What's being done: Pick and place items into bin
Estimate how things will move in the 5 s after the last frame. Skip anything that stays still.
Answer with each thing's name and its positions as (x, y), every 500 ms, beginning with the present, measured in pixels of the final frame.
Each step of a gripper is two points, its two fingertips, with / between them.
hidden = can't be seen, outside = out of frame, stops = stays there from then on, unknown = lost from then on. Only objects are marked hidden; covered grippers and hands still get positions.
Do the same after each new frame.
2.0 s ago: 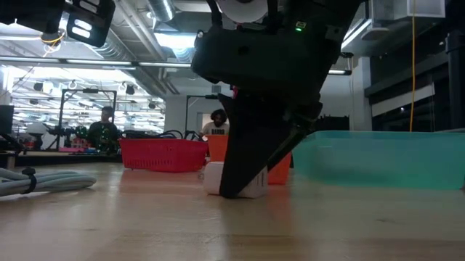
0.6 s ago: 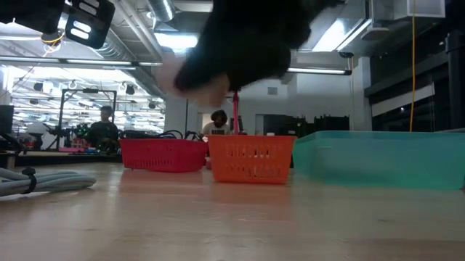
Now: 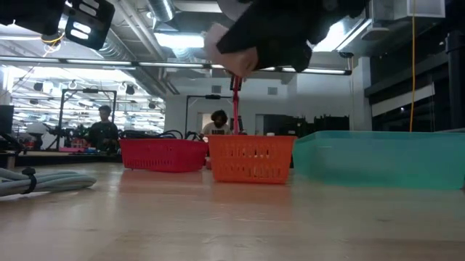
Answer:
white power adapter: (230, 51) (241, 98) (249, 128) (251, 134) (250, 134) hidden hidden hidden hidden hidden hidden
robot's left gripper: (51, 3)/(50, 3) (60, 14)/(59, 14) (75, 22)/(74, 21) (106, 32)/(106, 31) (106, 31)/(106, 31) (107, 31)/(107, 31) (111, 33)/(110, 32) (113, 28)/(113, 27) (113, 20)/(113, 20) (122, 3)/(122, 3) (95, 51)/(95, 50)
robot's right gripper: (220, 59)/(227, 73) (234, 112)/(241, 116) (246, 136)/(251, 137) (249, 142)/(253, 141) (248, 140)/(252, 140) (248, 141)/(252, 141) (250, 141)/(253, 140) (250, 100)/(250, 102) (263, 71)/(263, 71) (278, 83)/(278, 83) (300, 69)/(300, 69)

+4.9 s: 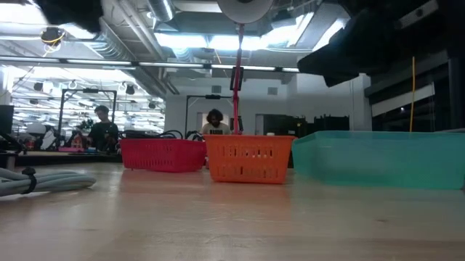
coiled grey cable: (38, 182) (38, 182) (38, 182) (38, 182) (39, 182) (85, 128) (131, 75) (165, 81) (169, 99) (166, 120) (164, 136)
robot's left gripper: (98, 31)/(98, 31) (81, 80)/(84, 74) (47, 135)/(64, 131) (27, 171)/(46, 171) (5, 205)/(13, 213) (26, 198)/(24, 200) (137, 82)/(136, 80) (173, 84)/(173, 83) (175, 99)/(175, 99) (163, 132)/(163, 132) (171, 137)/(170, 137)
robot's right gripper: (297, 70)/(296, 71) (307, 66)/(306, 67) (312, 83)/(311, 83) (312, 84)/(311, 84) (312, 84)/(311, 84) (313, 86)/(312, 86) (312, 85)/(311, 85) (315, 92)/(314, 93) (316, 95)/(315, 95) (312, 96)/(311, 96) (297, 102)/(297, 102)

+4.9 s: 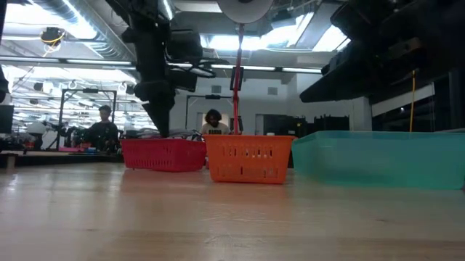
robot's left gripper: (166, 136)/(165, 136) (171, 145)/(170, 145) (176, 138)/(175, 138) (177, 86)/(177, 86) (156, 78)/(156, 78) (135, 57)/(135, 57) (123, 54)/(123, 54) (119, 62)/(119, 61) stops
robot's right gripper: (301, 100)/(300, 101) (295, 103)/(294, 104) (295, 104)/(294, 104) (295, 103)/(294, 104) (294, 101)/(293, 101) (293, 99)/(292, 99) (288, 87)/(288, 87) (288, 82)/(288, 83) (328, 37)/(328, 38) (372, 43)/(372, 43) (376, 58)/(376, 58)

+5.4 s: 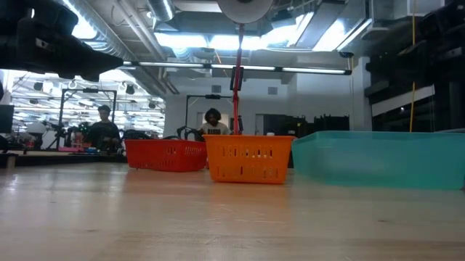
robot's right gripper: (366, 67)/(366, 67) (364, 77)/(364, 77) (362, 82)/(362, 82) (362, 82)/(362, 82) (362, 82)/(362, 82) (375, 59)/(375, 60) (379, 57)/(379, 57) stops

